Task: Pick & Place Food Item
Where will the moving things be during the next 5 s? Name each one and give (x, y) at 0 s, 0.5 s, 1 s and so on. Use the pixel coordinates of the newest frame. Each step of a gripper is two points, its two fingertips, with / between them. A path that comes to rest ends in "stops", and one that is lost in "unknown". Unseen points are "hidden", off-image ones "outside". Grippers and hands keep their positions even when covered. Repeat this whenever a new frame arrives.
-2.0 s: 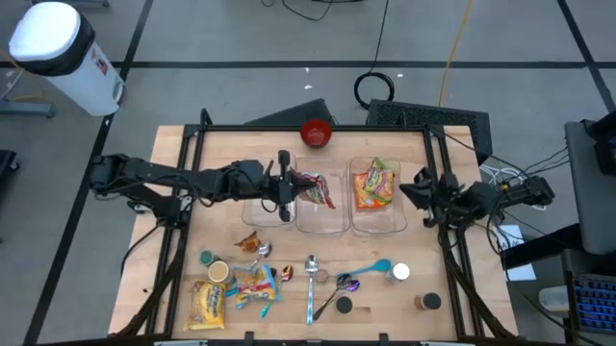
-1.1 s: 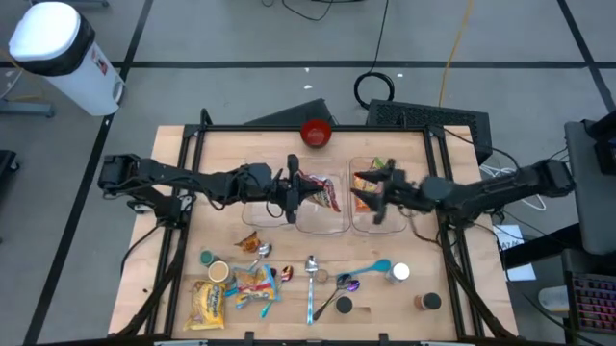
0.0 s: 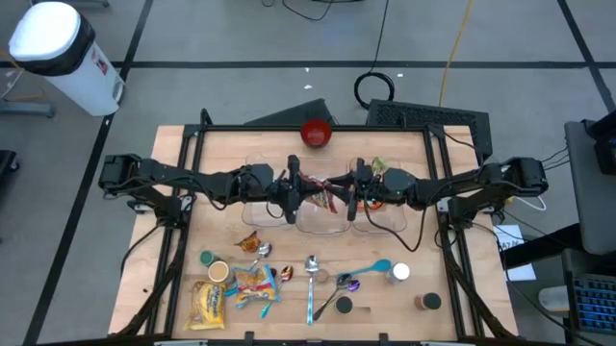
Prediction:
dark red snack bag: (320, 192) (321, 189) (356, 190) (384, 210) (382, 216) (380, 221) stops
robot's left gripper: (323, 188)/(323, 190) (322, 174)/(323, 184) (315, 164)/(320, 184) (315, 161)/(320, 181) (315, 162)/(320, 182) (315, 162)/(320, 182) (315, 162)/(320, 182) (313, 167)/(317, 187) (284, 208)/(280, 228) (268, 249)/(267, 269) (263, 262)/(266, 280)
robot's right gripper: (325, 184)/(326, 179) (327, 182)/(327, 182) (362, 184)/(362, 184) (380, 206)/(380, 206) (378, 219)/(378, 219) (373, 218)/(373, 216) (369, 227)/(367, 219) (364, 223)/(363, 215) (360, 216)/(359, 208) (361, 219)/(357, 210) (376, 237)/(371, 226)

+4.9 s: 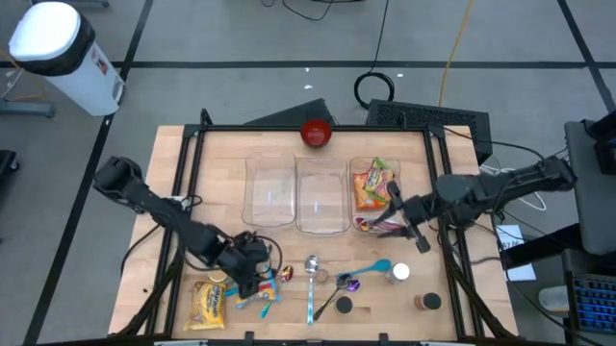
blue snack bag: (256, 285) (256, 285) (257, 285) (269, 273) (282, 254) (298, 209) (306, 190) (309, 188) (311, 187) (314, 188) (333, 190)
robot's left gripper: (264, 261)/(266, 279) (263, 261)/(268, 278) (263, 267)/(266, 275) (264, 271)/(264, 272) (291, 247)/(291, 248) (305, 191)/(305, 192) (311, 176)/(312, 176) (313, 177)/(313, 177) (312, 178)/(312, 179) (313, 179)/(313, 181) (311, 177)/(313, 185)
robot's right gripper: (378, 235)/(373, 225) (377, 244)/(373, 233) (377, 245)/(372, 234) (377, 245)/(372, 234) (377, 245)/(372, 234) (374, 234)/(371, 223) (353, 186)/(358, 173) (321, 190)/(327, 176) (314, 191)/(319, 179) (316, 185)/(316, 185) (340, 186)/(340, 186)

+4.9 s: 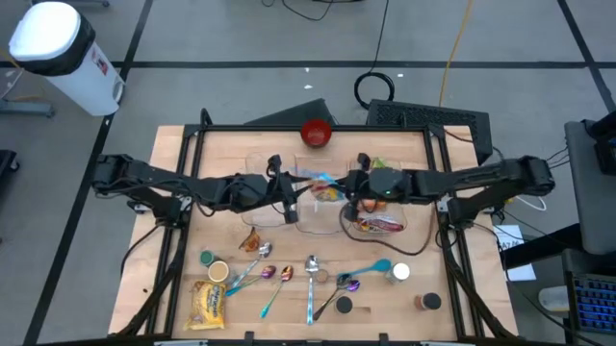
blue snack bag: (324, 188) (369, 197) (383, 210) (379, 214) (378, 210) (376, 205) (377, 205) (377, 206) (372, 206) (370, 208) (378, 207)
robot's right gripper: (332, 184)/(332, 183) (378, 193)/(378, 193) (389, 210)/(389, 210) (389, 225)/(389, 224) (381, 212)/(381, 212) (380, 204)/(382, 194) (361, 208)/(363, 191) (371, 210)/(374, 198) (376, 200)/(376, 200) (371, 206)/(371, 206) (382, 209)/(382, 209)

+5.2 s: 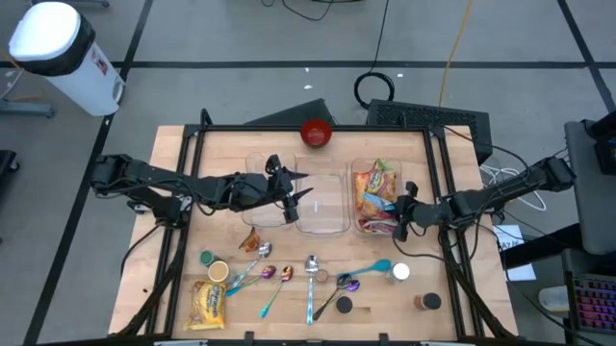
robot's left gripper: (309, 174)/(313, 187) (308, 175)/(313, 187) (308, 175)/(313, 187) (308, 175)/(313, 187) (308, 175)/(313, 188) (307, 176)/(312, 189) (307, 177)/(312, 189) (307, 176)/(312, 188) (276, 196)/(280, 209) (216, 257)/(226, 264) (198, 288)/(209, 292)
robot's right gripper: (382, 209)/(382, 208) (377, 210)/(379, 199) (378, 209)/(379, 208) (378, 202)/(378, 200) (384, 204)/(384, 204) (389, 198)/(389, 198) (388, 202)/(388, 202) stops

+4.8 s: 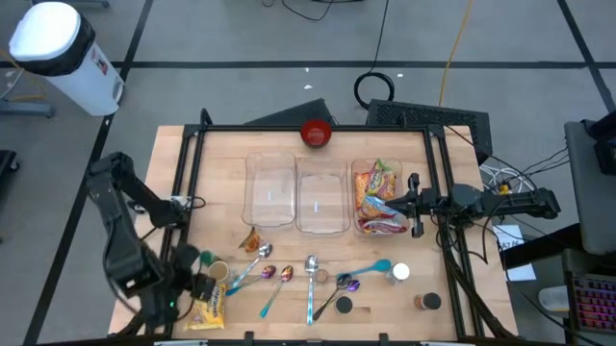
yellow snack bag: (206, 306) (206, 306) (206, 306) (207, 306) (207, 306) (212, 307) (223, 312) (256, 311) (297, 277) (322, 209) (341, 184)
robot's left gripper: (197, 282)/(208, 286) (203, 293)/(214, 298) (205, 299)/(217, 303) (199, 302)/(211, 306) (201, 305)/(212, 309) (212, 311)/(212, 311) (220, 325)/(220, 325) (253, 318)/(253, 318) (296, 276)/(296, 276) (319, 208)/(319, 208) (337, 183)/(337, 183)

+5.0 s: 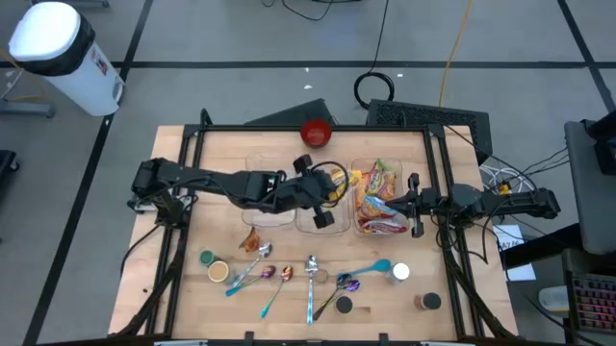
yellow snack bag: (341, 184) (346, 186) (351, 188) (354, 189) (352, 187) (350, 185) (350, 185) (351, 186) (356, 187) (361, 186) (367, 184)
robot's right gripper: (385, 205)/(385, 205) (386, 203)/(386, 203) (393, 196)/(393, 196) (395, 192)/(395, 192) (382, 196)/(382, 186) (370, 193)/(371, 179) (361, 187)/(365, 174) (362, 183)/(362, 180) (365, 181)/(365, 181) (383, 162)/(383, 162) (378, 173)/(378, 173)

